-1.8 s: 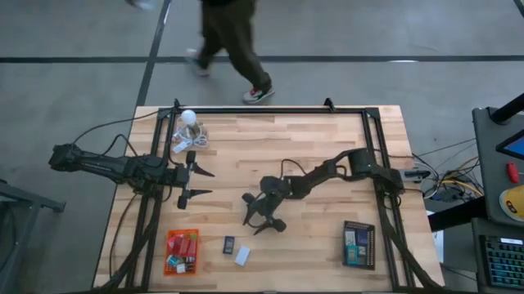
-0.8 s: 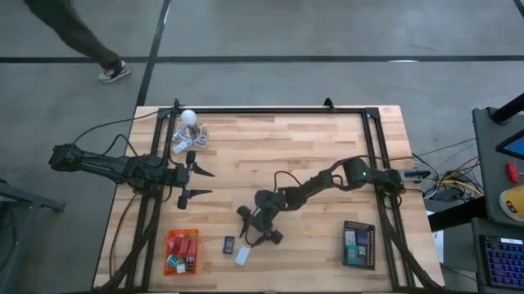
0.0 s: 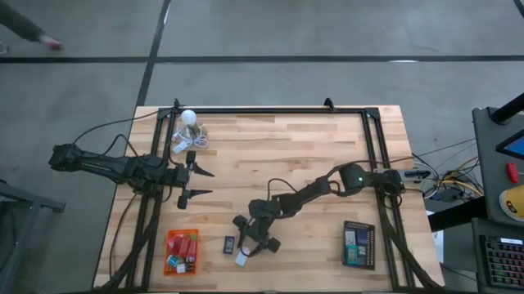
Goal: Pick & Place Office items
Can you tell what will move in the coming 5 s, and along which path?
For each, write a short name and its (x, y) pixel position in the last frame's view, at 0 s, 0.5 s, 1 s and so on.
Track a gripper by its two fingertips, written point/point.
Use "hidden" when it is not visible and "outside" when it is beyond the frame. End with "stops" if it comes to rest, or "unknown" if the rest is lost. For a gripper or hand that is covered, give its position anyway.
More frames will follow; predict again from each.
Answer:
small white box: (242, 256) (242, 256) (242, 256) (242, 248) (250, 238) (261, 228) (267, 222) hidden hidden hidden hidden
robot's right gripper: (248, 257)/(238, 248) (247, 258)/(237, 250) (247, 257)/(240, 252) (245, 251)/(238, 245) (255, 244)/(248, 239) (269, 229)/(265, 222) (273, 221)/(275, 213) (301, 218)/(308, 212) (333, 233)/(342, 231) (353, 239)/(363, 238) (355, 243)/(364, 241)

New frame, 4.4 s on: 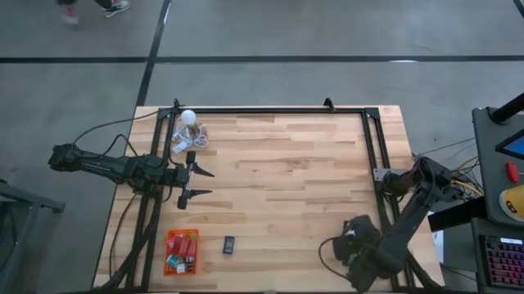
robot's right gripper: (353, 238)/(362, 236) (355, 243)/(364, 241) (354, 243)/(363, 241) (350, 242)/(362, 239) (346, 242)/(358, 239) (315, 228)/(324, 218) (288, 215)/(297, 204) (252, 232)/(256, 216) (236, 199)/(235, 183) (255, 175)/(255, 159) (275, 173)/(276, 157)

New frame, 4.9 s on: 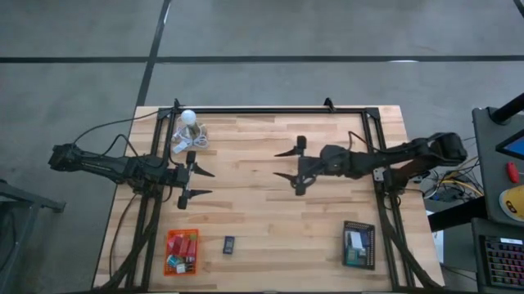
robot's left gripper: (215, 177)/(213, 192) (215, 177)/(213, 192) (215, 177)/(213, 192) (216, 181)/(212, 196) (226, 192)/(220, 206) (234, 202)/(228, 215) (229, 225)/(217, 235) (232, 202)/(222, 212) (231, 208)/(221, 217) (229, 215)/(217, 223) (229, 217)/(216, 224)

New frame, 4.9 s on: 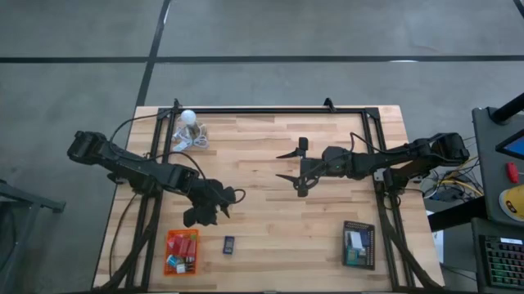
small dark blue box: (228, 245) (228, 245) (228, 245) (228, 245) (228, 245) (228, 245) (233, 243) (241, 240) (249, 237) (255, 228) (261, 218)
robot's left gripper: (229, 218)/(216, 224) (228, 223)/(215, 228) (233, 232)/(219, 235) (234, 241)/(220, 241) (236, 243)/(222, 243) (235, 243)/(222, 244) (236, 242)/(225, 243) (237, 240)/(228, 241) (251, 232)/(243, 235) (258, 227)/(250, 231) (266, 210)/(261, 218)

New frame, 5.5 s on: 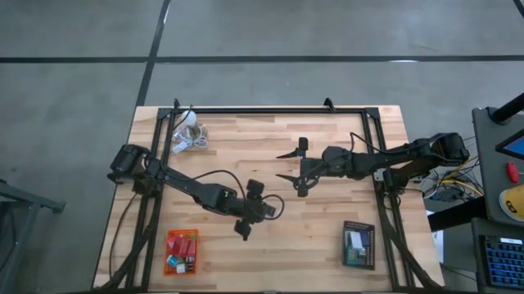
small dark blue box: (267, 209) (266, 192) (266, 184) (267, 179) (267, 174) (270, 170) (272, 170) stops
robot's left gripper: (265, 204)/(263, 213) (264, 186)/(264, 195) (258, 180)/(258, 190) (259, 178)/(260, 188) (265, 170)/(266, 179) (267, 167)/(268, 177) (270, 167)/(271, 177) stops

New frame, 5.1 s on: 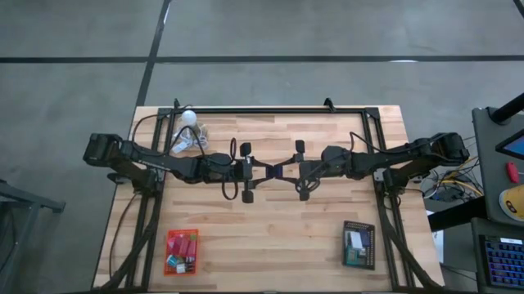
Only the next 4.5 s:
small dark blue box: (274, 171) (274, 172) (274, 172) (282, 185) (290, 198) (314, 229) (343, 243) (349, 248) (355, 252) (361, 257)
robot's left gripper: (272, 168)/(273, 178) (272, 164)/(273, 180) (272, 163)/(273, 182) (263, 167)/(263, 185) (256, 168)/(256, 186) (256, 168)/(256, 186) (259, 166)/(258, 185) stops
robot's right gripper: (275, 177)/(274, 167) (275, 177)/(274, 167) (275, 177)/(274, 167) (275, 178)/(275, 168) (289, 199)/(288, 190) (311, 227)/(314, 222) (338, 239)/(346, 236) (357, 248)/(366, 245) stops

